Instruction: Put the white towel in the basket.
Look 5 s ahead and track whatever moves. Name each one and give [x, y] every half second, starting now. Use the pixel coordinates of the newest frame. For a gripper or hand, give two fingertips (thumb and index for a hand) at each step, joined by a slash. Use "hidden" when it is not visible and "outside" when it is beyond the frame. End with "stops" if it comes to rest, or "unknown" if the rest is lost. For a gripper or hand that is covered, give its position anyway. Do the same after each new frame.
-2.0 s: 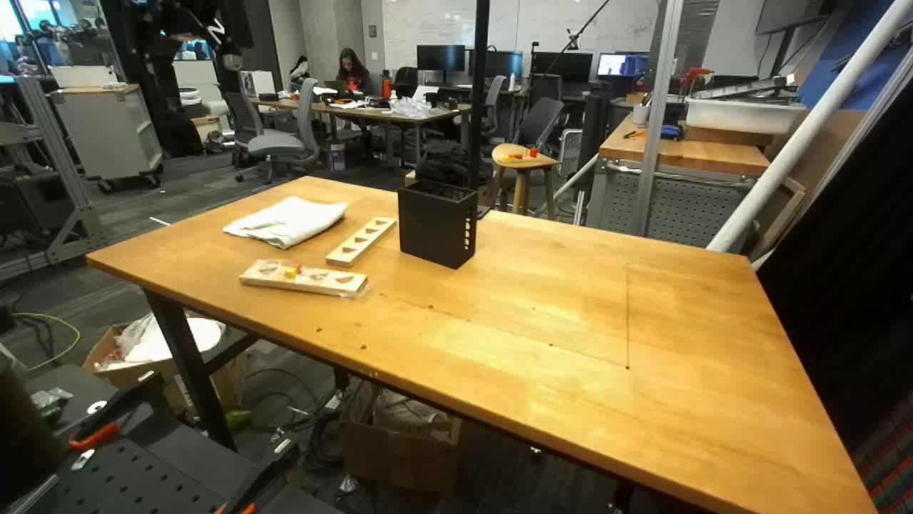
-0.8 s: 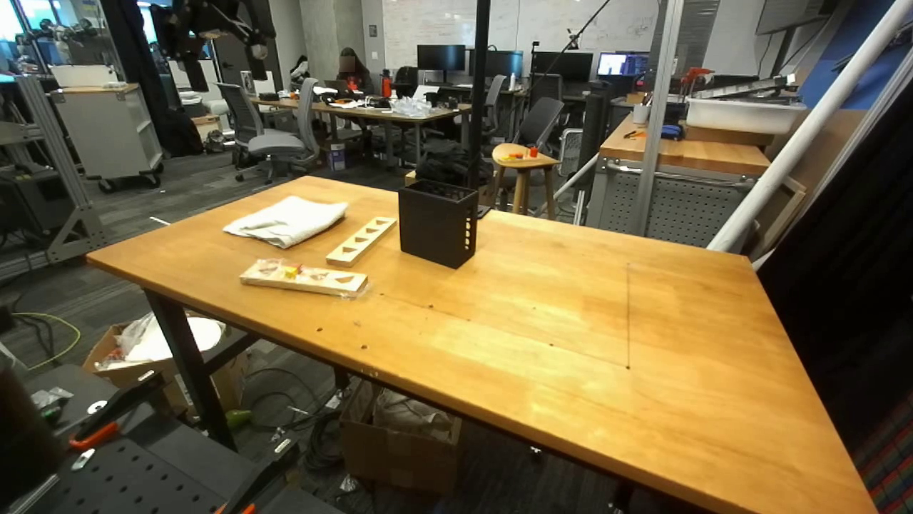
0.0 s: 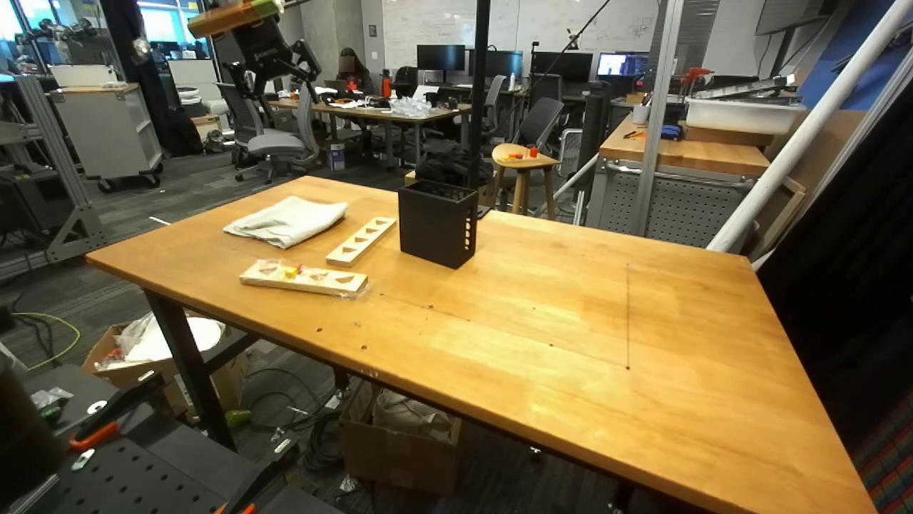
white towel: [287, 221] [287, 221] [287, 221] [285, 221] [280, 221] [275, 219] [287, 210] [297, 169] [342, 140] [390, 138] [417, 151]
gripper: [317, 102]/[275, 117] [328, 143]/[291, 153] [320, 188]/[283, 194] [302, 217]/[266, 220] [294, 219]/[265, 221] [281, 218]/[273, 219] [289, 197]/[285, 197] [304, 157]/[299, 157] [352, 126]/[347, 127] [405, 119]/[399, 120] [434, 131]/[429, 132]

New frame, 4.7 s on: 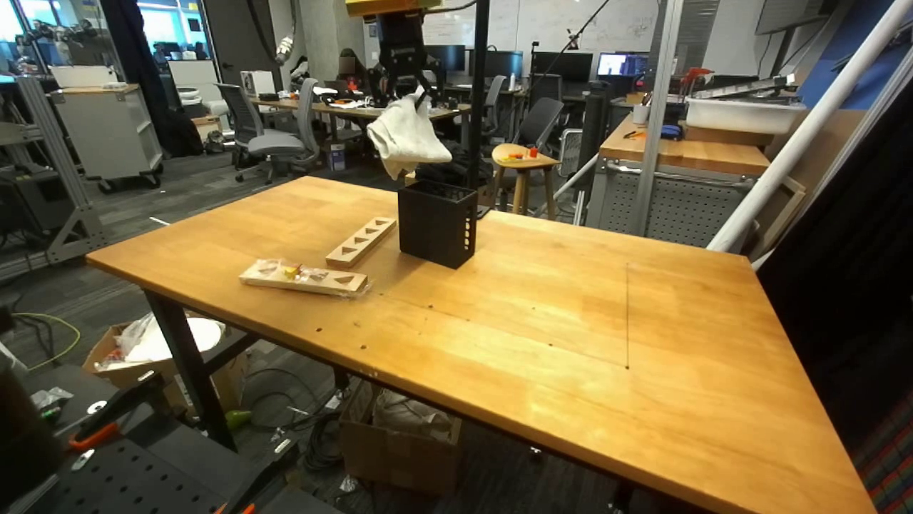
white towel: [407, 137] [422, 158] [429, 181] [427, 200] stops
gripper: [417, 121]/[412, 122] [440, 139]/[434, 140] [436, 174]/[431, 174] [425, 196]/[419, 196] [432, 197]/[427, 197] [429, 205]/[424, 205] [422, 206]/[420, 206] [434, 199]/[413, 196] [435, 198]/[412, 196] [450, 188]/[406, 184] [457, 165]/[412, 165]

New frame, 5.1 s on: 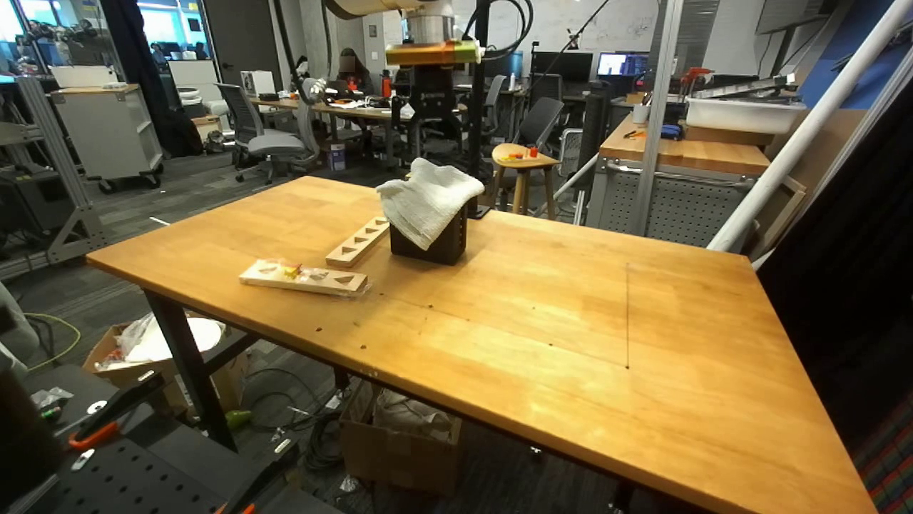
gripper: [460, 154]/[415, 156] [448, 142]/[427, 144] [436, 162]/[436, 162] [433, 187]/[433, 187] [432, 204]/[432, 204] [430, 219]/[430, 219] [430, 220]/[430, 220] [436, 200]/[436, 200] [434, 171]/[433, 171] [403, 162]/[402, 162] [371, 168]/[370, 168]

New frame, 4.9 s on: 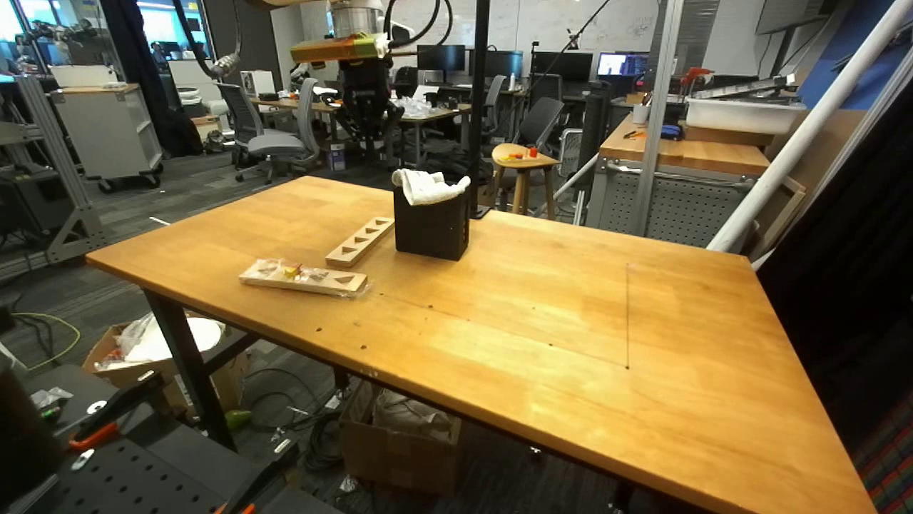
gripper: [377, 163]/[377, 163] [370, 182]/[370, 182] [396, 189]/[396, 189] [420, 188]/[419, 188] [427, 172]/[427, 172] [433, 177]/[433, 177] [439, 196]/[439, 196] [431, 220]/[430, 220] [430, 217]/[429, 217] [431, 178]/[431, 178] [446, 162]/[446, 162]

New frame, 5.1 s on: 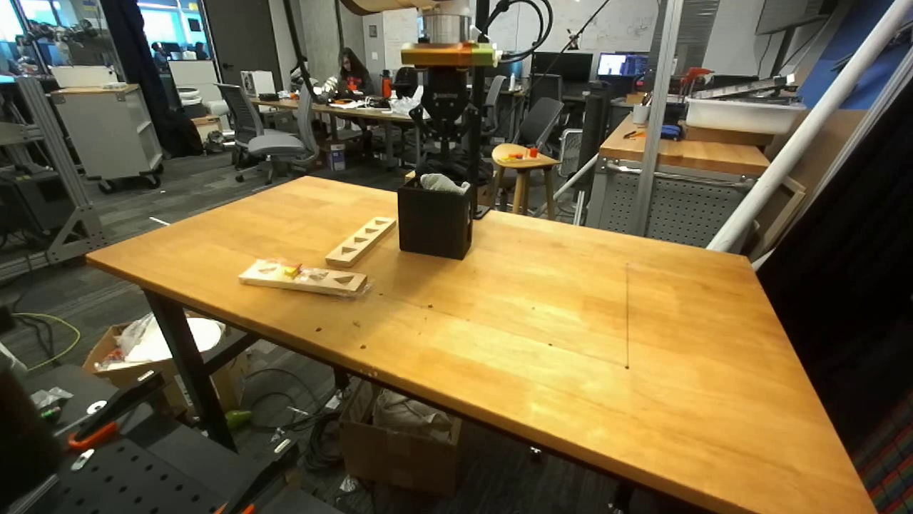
human hand: outside outside [0, 256]/[7, 273] outside outside outside outside outside outside [11, 253]/[36, 273] [14, 267]/[38, 287]
gripper: [447, 163]/[447, 163] [447, 176]/[447, 176] [443, 190]/[442, 190] [433, 191]/[432, 191] [429, 205]/[428, 204] [428, 220]/[428, 220] [428, 221]/[427, 221] [436, 199]/[436, 199] [453, 176]/[453, 176] [458, 178]/[458, 178] [456, 190]/[455, 190]

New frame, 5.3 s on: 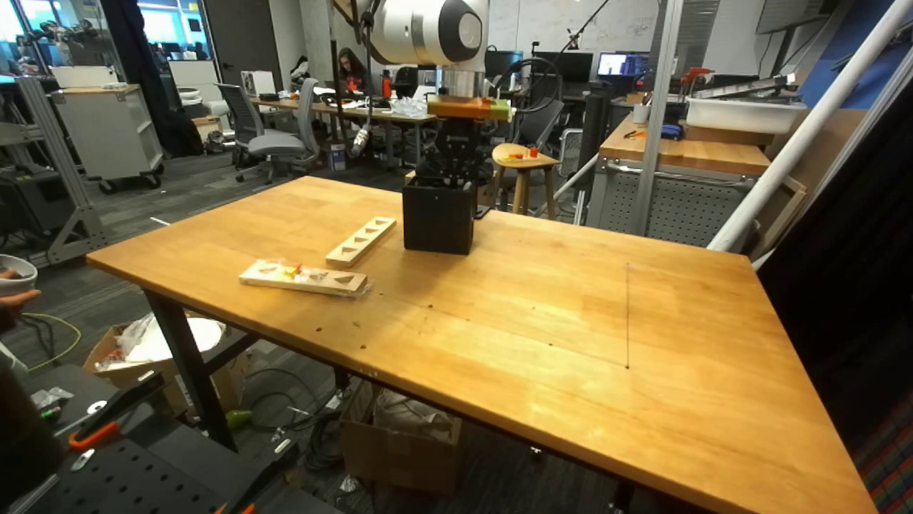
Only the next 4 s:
human hand: [16, 273]/[40, 293] [7, 299]/[24, 315] [1, 320]/[14, 336] outside outside outside outside outside outside
gripper: [454, 197]/[454, 197] [452, 207]/[452, 207] [449, 213]/[449, 213] [444, 216]/[444, 216] [428, 226]/[427, 226] [428, 225]/[427, 225] [440, 201]/[440, 201] [459, 165]/[459, 165] [462, 161]/[457, 161]

